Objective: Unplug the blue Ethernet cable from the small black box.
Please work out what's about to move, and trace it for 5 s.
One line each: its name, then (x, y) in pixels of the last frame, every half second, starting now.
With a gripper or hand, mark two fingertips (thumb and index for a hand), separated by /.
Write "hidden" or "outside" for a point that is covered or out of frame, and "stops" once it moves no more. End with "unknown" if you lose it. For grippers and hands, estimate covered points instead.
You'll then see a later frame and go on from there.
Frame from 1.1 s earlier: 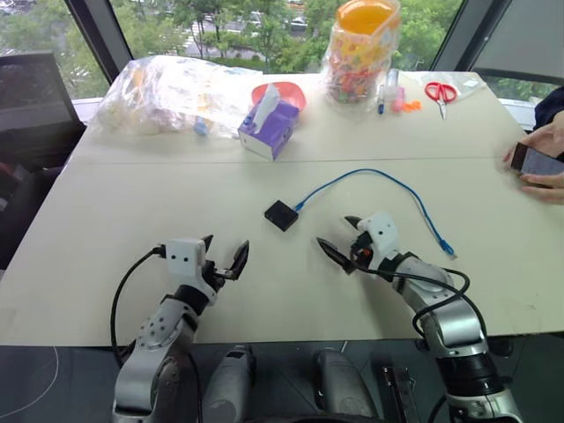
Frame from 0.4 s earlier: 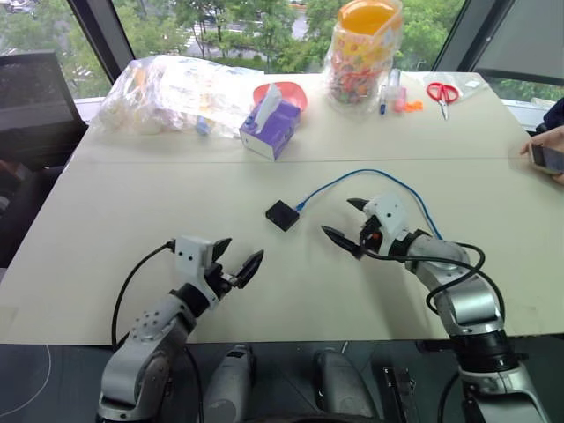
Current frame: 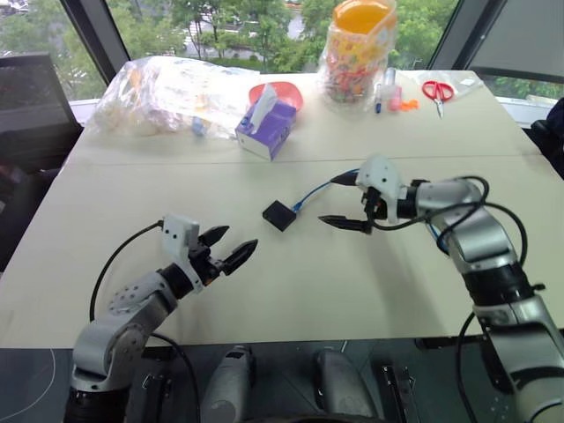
small black box: (279, 215) (275, 215) (269, 215) (262, 213) (259, 199) (256, 184) (248, 178) (239, 189) (233, 207) (228, 213) (228, 212)
blue Ethernet cable: (386, 188) (380, 186) hidden hidden hidden (360, 181) (354, 182) (349, 185) (344, 190) (338, 193) (338, 194)
smartphone: hidden hidden (557, 52) (553, 50) (557, 47) (557, 36) (556, 32) hidden hidden hidden hidden
left gripper: (229, 226)/(257, 240) (213, 219)/(242, 231) (201, 222)/(233, 234) (193, 216)/(228, 226) (188, 193)/(224, 200) (216, 168)/(243, 174) (236, 171)/(248, 179) (237, 185)/(242, 191) (230, 203)/(234, 210) (225, 206)/(229, 215) (225, 204)/(229, 214)
right gripper: (330, 181)/(318, 218) (293, 187)/(305, 221) (278, 194)/(293, 217) (275, 201)/(280, 206) (274, 190)/(277, 194) (274, 176)/(276, 181) (269, 168)/(270, 175) (267, 173)/(269, 195) (268, 186)/(271, 228) (257, 203)/(265, 241) (251, 208)/(256, 232)
human hand on the left: outside outside (557, 67)/(554, 56) (550, 66)/(548, 54) (559, 64)/(556, 51) (559, 53)/(558, 41) (552, 48)/(552, 37) (552, 48)/(556, 35) (555, 48)/(558, 34) outside outside

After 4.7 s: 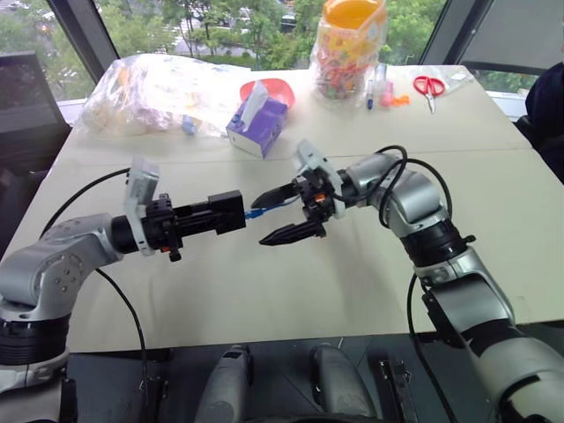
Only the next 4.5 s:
small black box: (227, 212) (229, 212) (228, 218) (228, 216) (232, 217) (234, 218) (226, 222) (228, 210) (245, 198) (256, 193)
blue Ethernet cable: (337, 194) (338, 194) (338, 196) (338, 195) (341, 195) (342, 196) (369, 190) (394, 183) stops
left gripper: (224, 204)/(228, 214) (226, 204)/(230, 214) (225, 210)/(229, 219) (225, 208)/(229, 218) (228, 209)/(233, 219) (230, 210)/(234, 219) (222, 215)/(226, 225) (226, 205)/(231, 214) (244, 194)/(250, 202) (256, 190)/(263, 197)
right gripper: (251, 206)/(259, 242) (251, 209)/(254, 226) (253, 212)/(256, 229) (253, 212)/(256, 230) (254, 215)/(254, 226) (254, 216)/(253, 225) (286, 197)/(285, 205) (316, 177)/(312, 188) (321, 173)/(309, 196) (321, 172)/(303, 203)

